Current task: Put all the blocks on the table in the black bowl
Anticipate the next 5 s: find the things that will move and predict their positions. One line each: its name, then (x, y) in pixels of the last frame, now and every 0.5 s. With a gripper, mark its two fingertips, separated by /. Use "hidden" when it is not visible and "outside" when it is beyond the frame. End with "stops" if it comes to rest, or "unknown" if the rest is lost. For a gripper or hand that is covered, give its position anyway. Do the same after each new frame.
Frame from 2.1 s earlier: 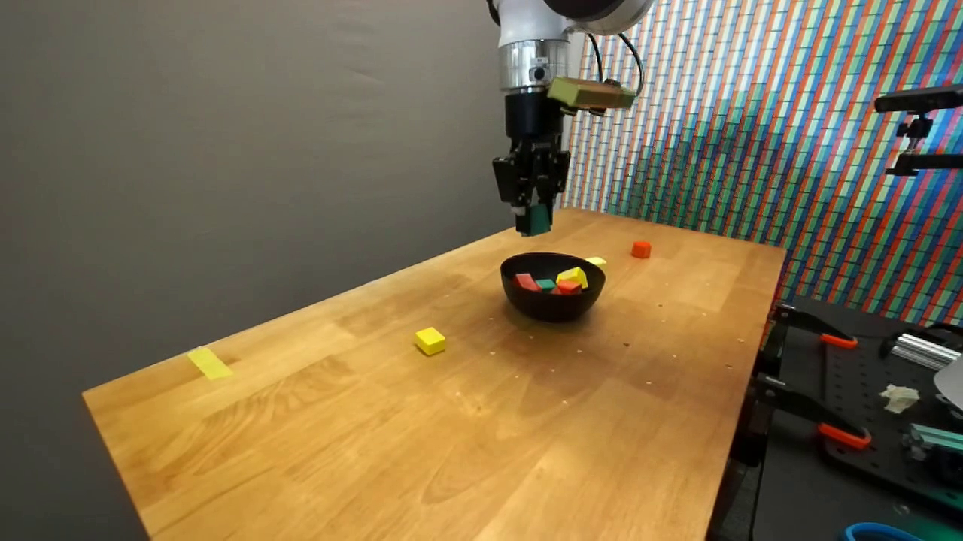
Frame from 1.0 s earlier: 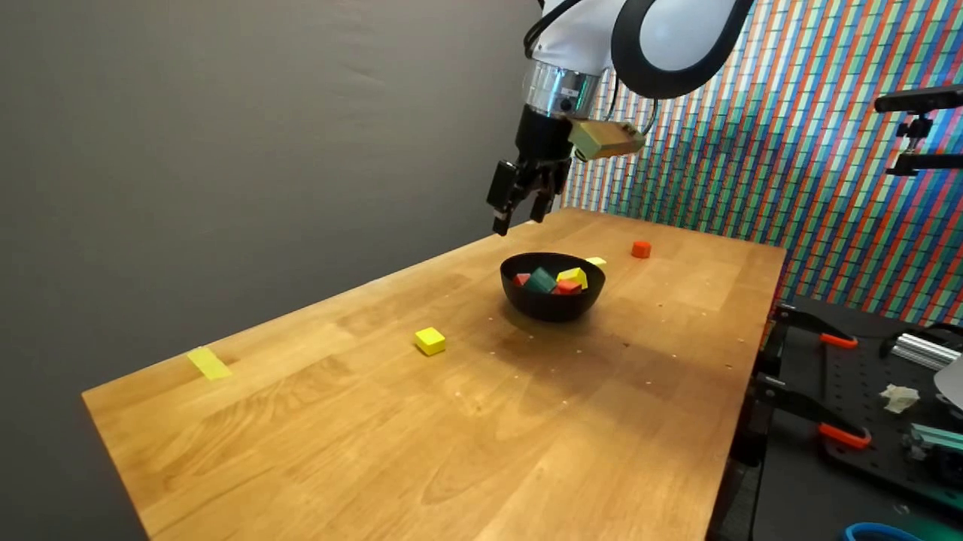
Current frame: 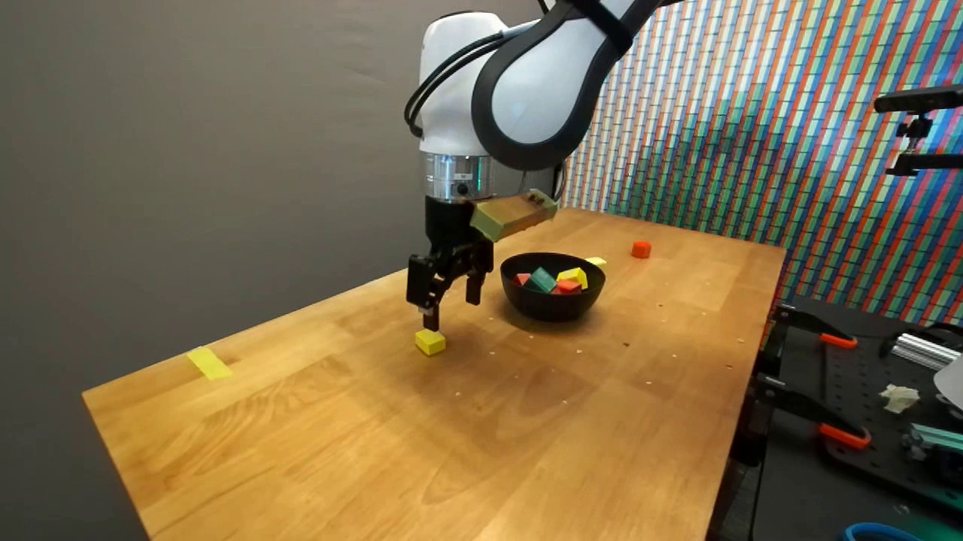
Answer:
yellow block: (430, 341) (432, 340) (442, 329) (490, 262) (557, 256) (579, 276) (576, 292) stops
gripper: (471, 303)/(433, 327) (448, 321)/(420, 343) (444, 325)/(430, 336) (486, 245)/(475, 255) (564, 256)/(553, 264) (584, 263)/(564, 275) (620, 239)/(585, 255) (634, 239)/(597, 252) (606, 241)/(567, 248) (607, 249)/(572, 259) (603, 263)/(572, 273)

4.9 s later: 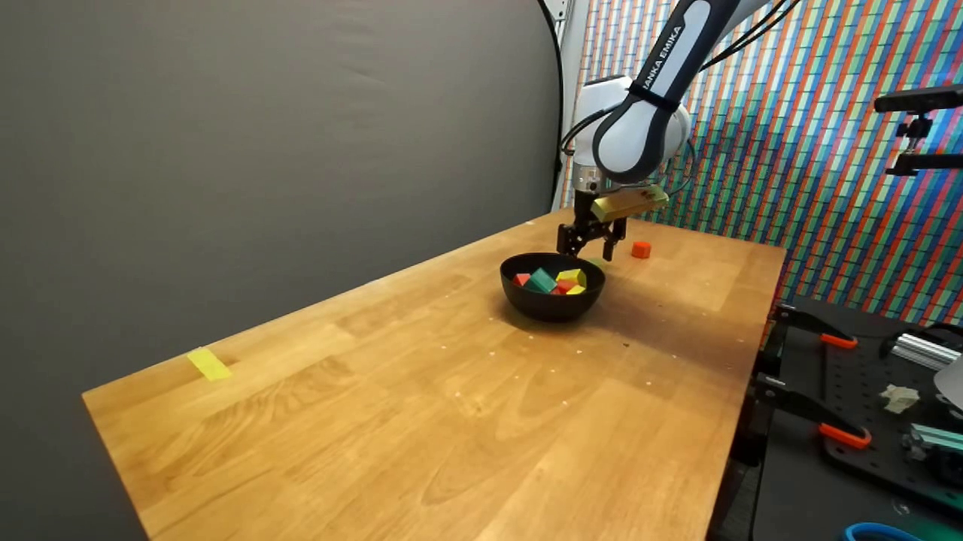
pale yellow cube: (594, 266) (587, 265) (567, 228) (555, 211) (554, 240) (525, 270) stops
gripper: (605, 261)/(573, 271) (590, 271)/(575, 275) (577, 222)/(563, 227) (552, 217)/(536, 219) (571, 230)/(546, 234) (599, 209)/(560, 215) (604, 213)/(565, 220) (628, 223)/(588, 228) (659, 237)/(622, 244) (653, 244)/(618, 250) (651, 254)/(617, 257)

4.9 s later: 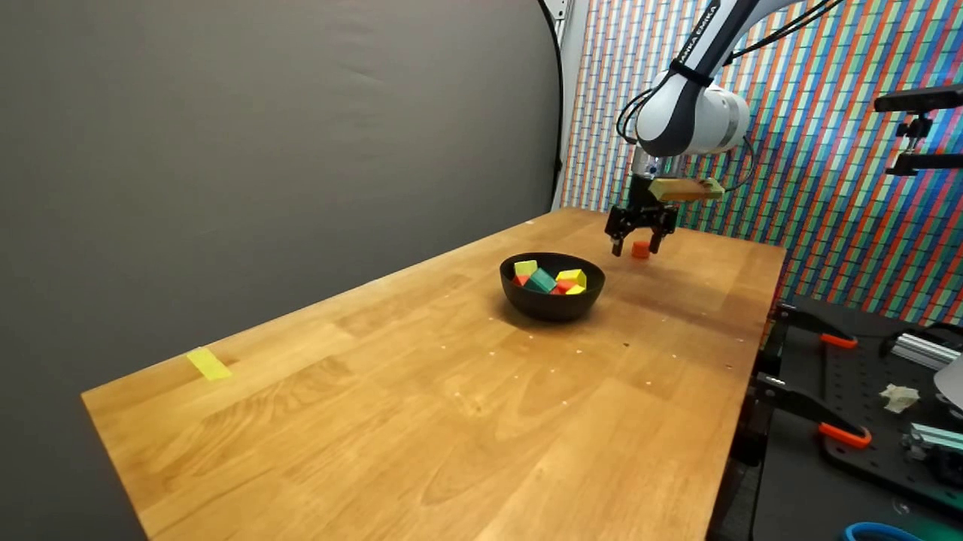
orange-red block: (641, 249) (641, 249) (635, 248) (627, 247) (623, 245) (623, 245) (629, 243) (636, 226) (624, 212) (567, 251) (543, 270)
gripper: (651, 254)/(617, 257) (662, 248)/(629, 253) (644, 260)/(623, 259) (632, 256)/(623, 255) (641, 248)/(613, 246) (630, 247)/(606, 246) (635, 248)/(620, 249) (642, 228)/(628, 231) (625, 212)/(613, 216) (569, 253)/(557, 258) (579, 242)/(554, 250)

